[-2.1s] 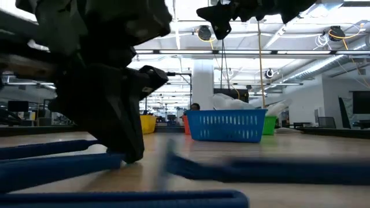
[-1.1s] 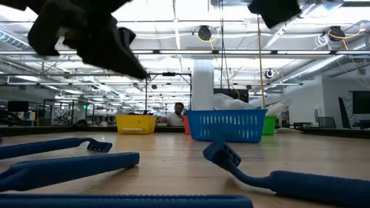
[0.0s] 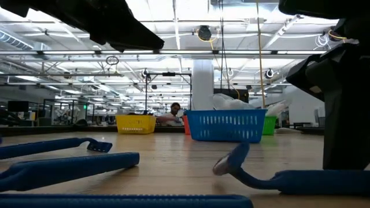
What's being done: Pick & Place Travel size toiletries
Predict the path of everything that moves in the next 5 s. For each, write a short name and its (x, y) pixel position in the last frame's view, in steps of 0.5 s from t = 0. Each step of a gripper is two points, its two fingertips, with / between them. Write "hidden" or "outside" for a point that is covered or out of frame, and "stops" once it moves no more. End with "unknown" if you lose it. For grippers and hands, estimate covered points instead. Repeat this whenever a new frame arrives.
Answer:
blue disposable razor: (306, 177) hidden hidden hidden (206, 105) hidden hidden hidden hidden hidden hidden
blue disposable razor: (47, 147) (47, 147) (47, 147) (47, 147) (47, 147) (47, 147) (47, 147) (47, 147) (46, 145) (46, 145) (87, 88)
robot's left gripper: (166, 46)/(166, 45) (165, 44)/(165, 43) (168, 47)/(168, 47) (172, 69)/(172, 69) (163, 90)/(163, 91) (162, 90)/(163, 91) (149, 98)/(149, 99) (105, 93)/(101, 70) (66, 144)/(64, 145) (65, 156)/(62, 160) (94, 126)/(93, 127)
robot's right gripper: outside/(330, 202) outside (228, 38)/(227, 39) (195, 61)/(195, 62) (197, 104)/(198, 104) (200, 105)/(203, 106) (191, 76)/(197, 79) (205, 15)/(209, 18) (209, 24)/(211, 27) stops

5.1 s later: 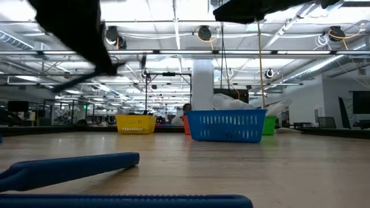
blue disposable razor: (97, 73) (148, 80) (198, 87) hidden hidden hidden hidden hidden hidden hidden hidden
blue disposable razor: (51, 171) (51, 171) (51, 171) (51, 171) (51, 171) (51, 171) (51, 171) (66, 165) (305, 150) (315, 147) (315, 148)
blue razor with clear cap: (108, 203) (108, 203) (108, 203) (108, 203) (108, 203) (108, 203) (108, 203) (121, 182) (196, 164) (223, 167) (255, 172)
robot's left gripper: (114, 84)/(114, 84) (180, 42)/(180, 42) (200, 84)/(200, 83) (194, 92)/(198, 88) (175, 77)/(173, 70) (106, 36)/(64, 5) outside outside (201, 99)/(201, 99) (168, 35)/(168, 34) (162, 52)/(162, 50)
robot's right gripper: (213, 22)/(213, 26) outside/(223, 3) (222, 9)/(225, 11) (222, 10)/(225, 13) (223, 18)/(225, 21) (219, 26)/(221, 29) (217, 28)/(219, 34) (218, 17)/(220, 27) (231, 29)/(228, 35) (312, 117)/(292, 111) (345, 181)/(313, 169)

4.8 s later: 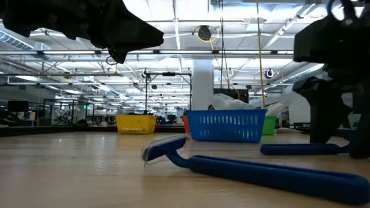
blue disposable razor: (316, 147) (314, 148) (278, 97) (215, 47) (205, 94) hidden hidden hidden hidden hidden hidden
blue razor with clear cap: (254, 172) (256, 173) (257, 173) (257, 173) (257, 173) (257, 173) (257, 173) (257, 173) (260, 168) (263, 162) (255, 160)
robot's left gripper: (166, 40)/(165, 37) (157, 67)/(156, 65) (157, 66)/(157, 64) (157, 67)/(156, 65) (155, 72)/(154, 70) (157, 73)/(156, 71) (157, 75)/(156, 74) (159, 78)/(159, 77) stops
robot's right gripper: (343, 167)/(309, 156) (334, 177)/(322, 173) (307, 139)/(304, 139) (208, 56)/(208, 56) (200, 100)/(202, 101) (195, 95)/(199, 99) (208, 22)/(203, 30) (270, 51)/(229, 70) (246, 190)/(223, 169) outside/(264, 192) outside/(280, 207)

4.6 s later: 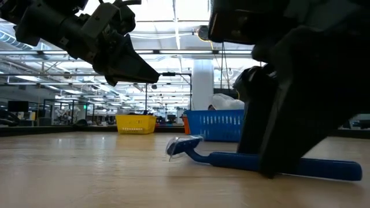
blue razor with clear cap: (263, 161) (253, 159) (244, 157) (277, 127) (257, 28) (266, 24) (284, 34) (264, 30) (211, 63) (207, 75) (210, 82)
robot's left gripper: (160, 79)/(161, 78) (160, 80)/(161, 78) (160, 80)/(161, 79) (159, 83)/(159, 81) (158, 83)/(159, 82) stops
robot's right gripper: outside/(269, 197) outside outside (279, 152)/(277, 152) (263, 55)/(261, 57) (272, 49)/(270, 51) (293, 54)/(290, 56) (247, 42)/(245, 44) (206, 71)/(206, 72) (203, 81)/(204, 82) (206, 85)/(206, 86)

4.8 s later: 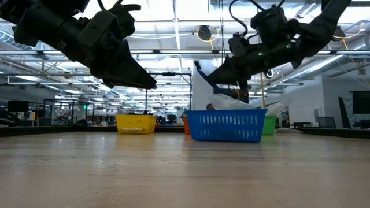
blue razor with clear cap: (208, 80) (213, 84) (218, 89) (216, 95) (209, 101) (202, 107) hidden hidden hidden hidden hidden
robot's left gripper: (157, 86)/(158, 84) (157, 86)/(158, 84) (157, 86)/(158, 84) (157, 86)/(158, 84) (157, 86)/(158, 84) (157, 87)/(157, 85) (157, 86)/(158, 85) outside (90, 22)/(88, 19) (88, 37)/(86, 34) (86, 49)/(85, 47)
robot's right gripper: (205, 84)/(205, 85) (209, 88)/(209, 89) (213, 91)/(213, 91) (217, 96)/(218, 97) (206, 90)/(207, 90) (200, 112)/(201, 112) (196, 97)/(200, 98) (240, 45)/(240, 50) (282, 47)/(279, 53) (289, 51)/(284, 57) (279, 64)/(275, 69)

